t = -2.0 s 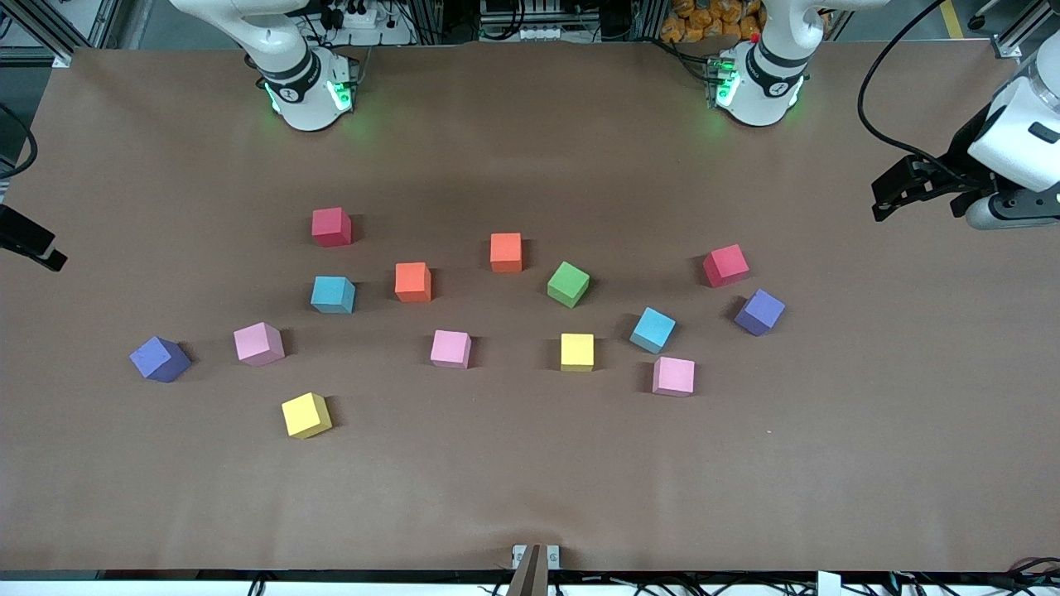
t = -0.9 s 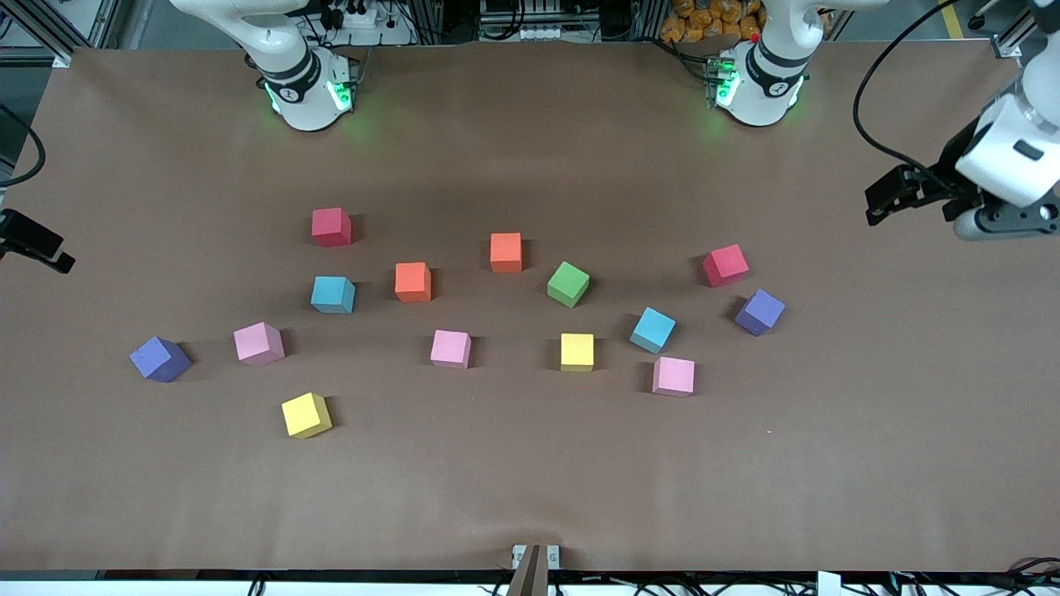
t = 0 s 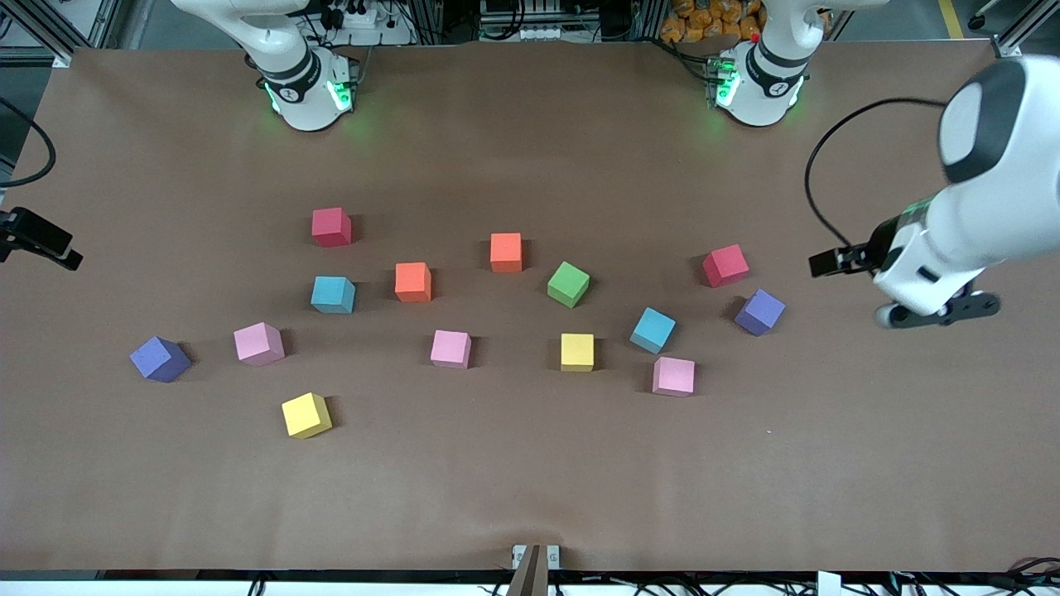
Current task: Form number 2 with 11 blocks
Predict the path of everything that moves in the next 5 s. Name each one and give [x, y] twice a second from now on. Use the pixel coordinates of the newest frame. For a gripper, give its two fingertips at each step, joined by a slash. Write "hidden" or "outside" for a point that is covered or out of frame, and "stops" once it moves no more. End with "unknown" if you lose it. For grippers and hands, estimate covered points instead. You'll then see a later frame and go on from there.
robot's left gripper: [814, 274]/[873, 264] [793, 303]/[846, 290] [805, 319]/[852, 302] [789, 324]/[829, 302] [730, 302]/[768, 278] [695, 278]/[734, 258] [701, 277]/[740, 257] stops
robot's right gripper: [11, 257]/[77, 264] [30, 258]/[96, 264] [97, 275]/[160, 276] [159, 287]/[217, 285] [168, 288]/[226, 286] [237, 301]/[289, 294] [294, 286]/[341, 279] [337, 280]/[382, 276] [372, 280]/[414, 276] [381, 277]/[423, 274] [391, 278]/[433, 274]

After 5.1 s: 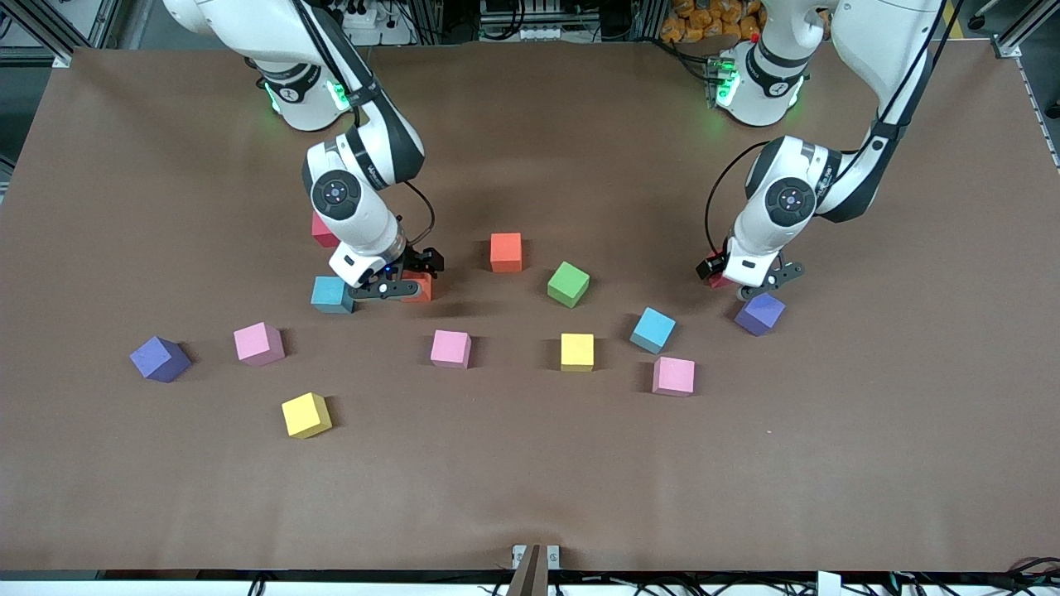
orange cube: [414, 283] [414, 283] [415, 275] [415, 266] [416, 257] [444, 213] [471, 172] [475, 159] stops
robot's right gripper: [391, 278]/[433, 274] [391, 278]/[432, 275] [402, 284]/[428, 282] [403, 287]/[426, 285] [398, 255]/[422, 245] [446, 201]/[461, 184] [463, 177]/[473, 159] [473, 160]/[478, 142] [479, 165]/[482, 148] stops

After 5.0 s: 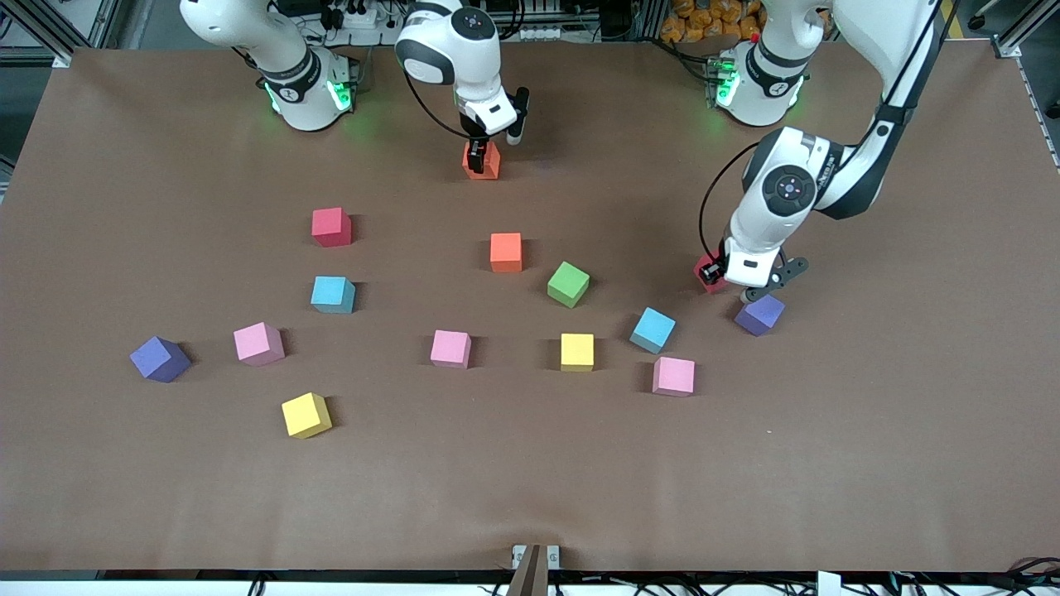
red cube: [717, 272] [695, 264] [684, 246] [646, 219] [609, 192] [572, 166] [547, 171] [538, 176] [538, 183] [541, 190] [540, 192]
robot's left gripper: [711, 281]/[732, 267] [692, 274]/[709, 257] [681, 253]/[696, 233] [648, 228]/[659, 205] [619, 205]/[625, 180] [575, 175]/[575, 150] [547, 178]/[546, 154] [541, 186]/[541, 163] [543, 191]/[543, 168] [547, 202]/[546, 178] [546, 202]/[546, 178]
robot's right gripper: [479, 171]/[484, 147] [478, 174]/[485, 143] [479, 174]/[486, 143] [472, 165]/[481, 133] [442, 160]/[458, 126] [342, 203]/[381, 174] [256, 277]/[307, 261] [235, 358]/[286, 348] [240, 400]/[290, 391] [249, 409]/[298, 400] [257, 415]/[305, 405]

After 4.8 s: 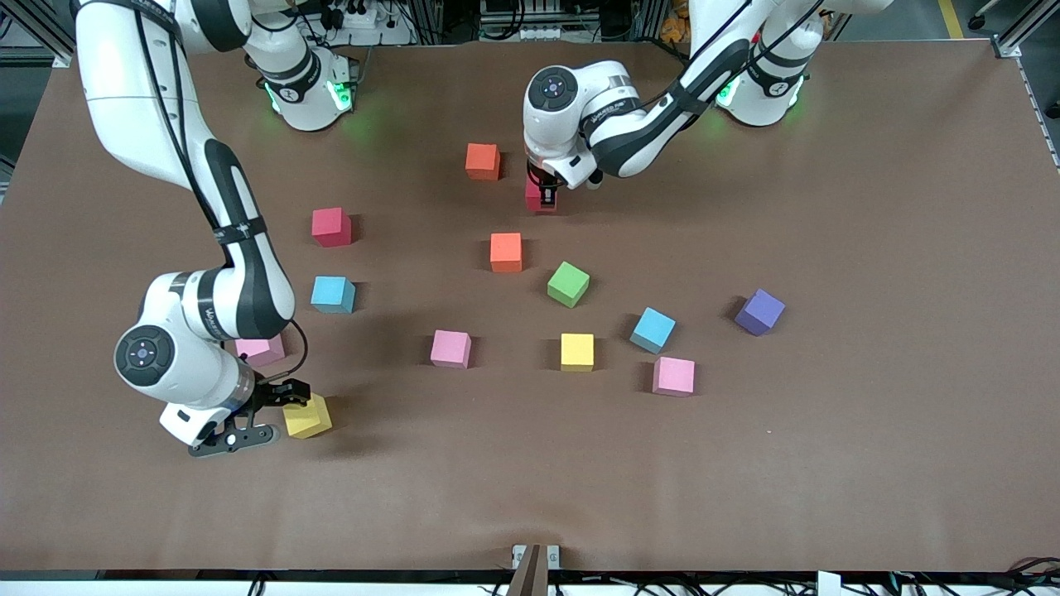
red cube: [542, 194] [538, 190] [527, 181] [518, 174] [515, 173] stops
yellow cube: [306, 416] [306, 416] [306, 416] [306, 416] [304, 416] [297, 413] [281, 408] [268, 402] [270, 384] [282, 369] [287, 366]
robot's left gripper: [547, 202]/[546, 179] [542, 199]/[543, 175] [530, 193]/[530, 170] [521, 180]/[523, 157] [519, 181]/[521, 158] [516, 179]/[518, 157] [513, 177]/[515, 155] [513, 178]/[515, 155] [514, 177]/[515, 155] [514, 177]/[516, 155] [516, 181]/[519, 145]
robot's right gripper: [252, 412]/[301, 402] [264, 420]/[312, 410] [271, 424]/[317, 413] [273, 425]/[319, 415] [280, 424]/[321, 414] [289, 423]/[315, 417] [278, 425]/[305, 420] [250, 405]/[279, 399] [254, 391]/[282, 383] [268, 371]/[296, 362] [271, 369]/[299, 360]

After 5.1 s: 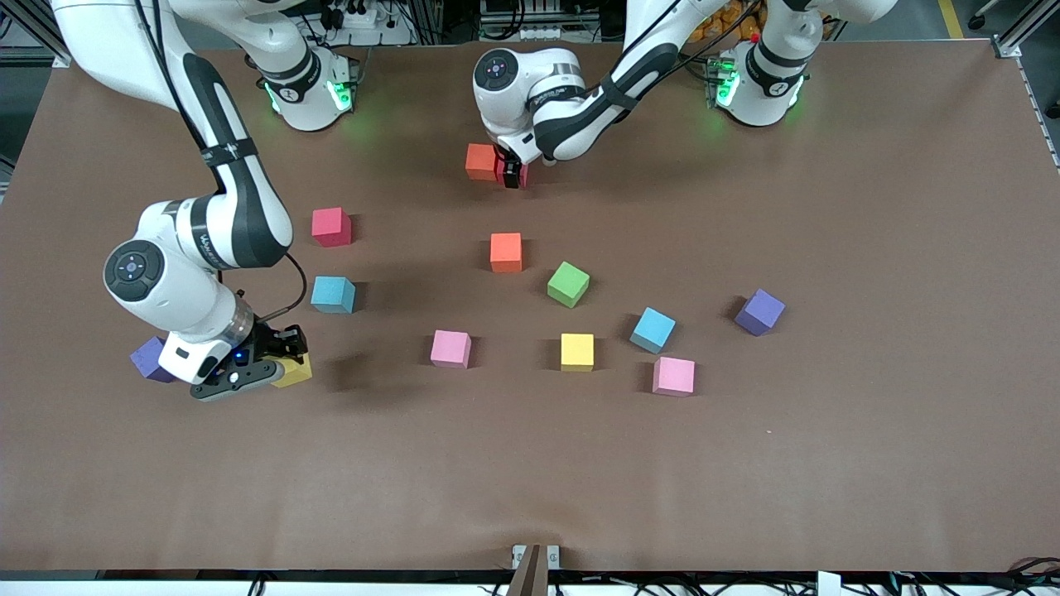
yellow cube: [287, 366] [284, 359] [301, 321] [367, 269] [434, 207] [450, 173] [385, 176] [313, 250] [277, 317] [271, 340] [271, 340]
robot's left gripper: [516, 182]/[519, 145] [516, 186]/[519, 148] [536, 213]/[537, 173] [569, 256]/[570, 213] [564, 276]/[575, 233] [536, 271]/[541, 229] [540, 276]/[559, 238] [564, 298]/[586, 261] [564, 298]/[586, 263] [563, 294]/[585, 260] [571, 293]/[585, 271]
robot's right gripper: [271, 369]/[299, 360] [268, 364]/[296, 354] [282, 325]/[311, 314] [356, 272]/[381, 255] [428, 209]/[446, 189] [445, 179]/[459, 158] [377, 180]/[394, 157] [296, 237]/[321, 218] [262, 332]/[292, 325] [253, 341]/[282, 340] [253, 340]/[283, 340]

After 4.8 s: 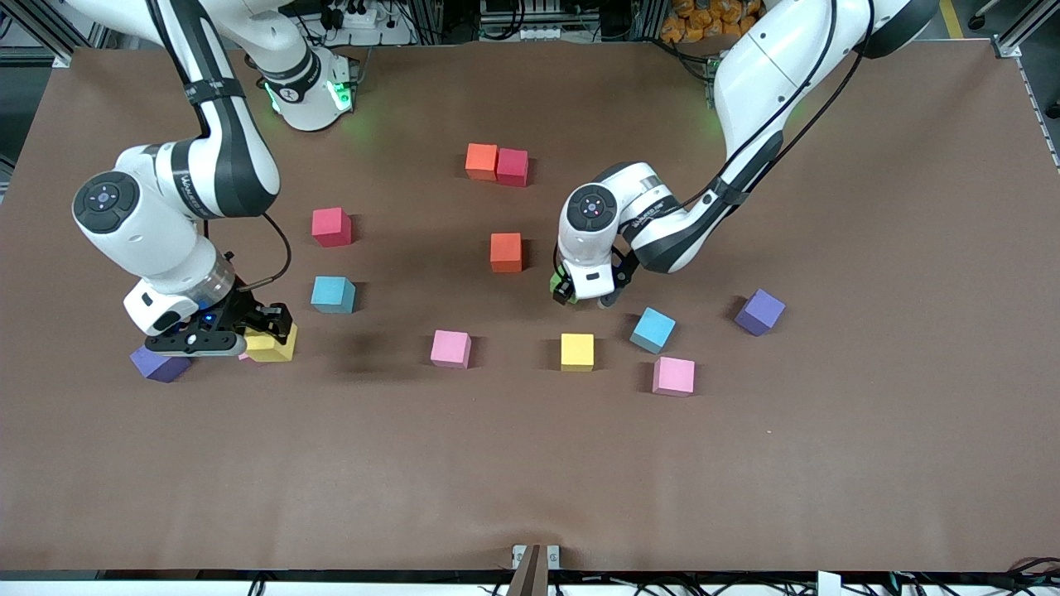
green cube: [570, 283] [569, 266] [565, 245] [553, 217] [541, 189] [537, 174] [537, 167] stops
robot's left gripper: [567, 295]/[586, 265] [573, 292]/[584, 269] [566, 251]/[571, 226] [554, 218]/[555, 193] [543, 196]/[546, 171] [541, 182]/[545, 158] stops

